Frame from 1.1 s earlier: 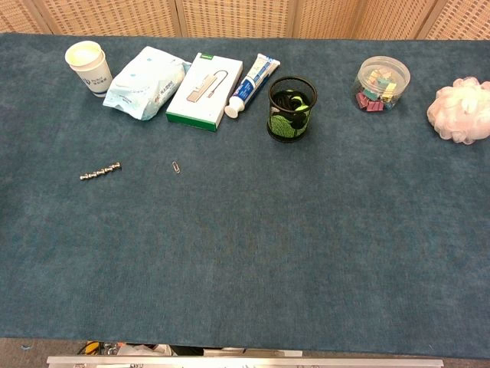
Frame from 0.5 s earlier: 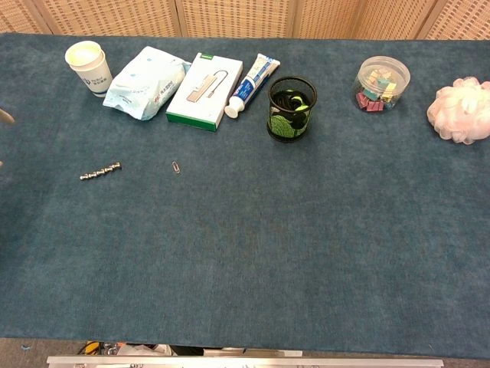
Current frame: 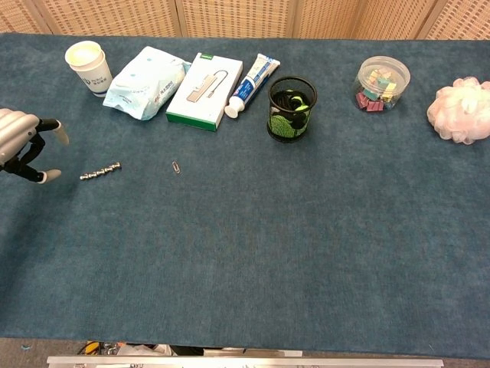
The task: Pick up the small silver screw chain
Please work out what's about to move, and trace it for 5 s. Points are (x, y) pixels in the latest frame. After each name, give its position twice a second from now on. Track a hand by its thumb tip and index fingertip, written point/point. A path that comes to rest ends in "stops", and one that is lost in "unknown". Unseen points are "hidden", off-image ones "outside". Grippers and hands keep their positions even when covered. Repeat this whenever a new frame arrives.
small silver screw chain: (100, 172) (100, 172) (100, 171) (100, 170) (100, 167) (100, 166) (100, 166) (101, 166) (102, 162) (99, 154) (96, 145)
silver five-fingered robot hand: (60, 173)/(67, 143) (78, 180)/(85, 151) (85, 181)/(92, 149) (87, 178)/(93, 148) (84, 174)/(87, 151) (87, 172)/(86, 158) (87, 170)/(85, 161) (87, 171)/(84, 163) (88, 169)/(84, 164) (86, 161)/(81, 156) (84, 148)/(79, 144)

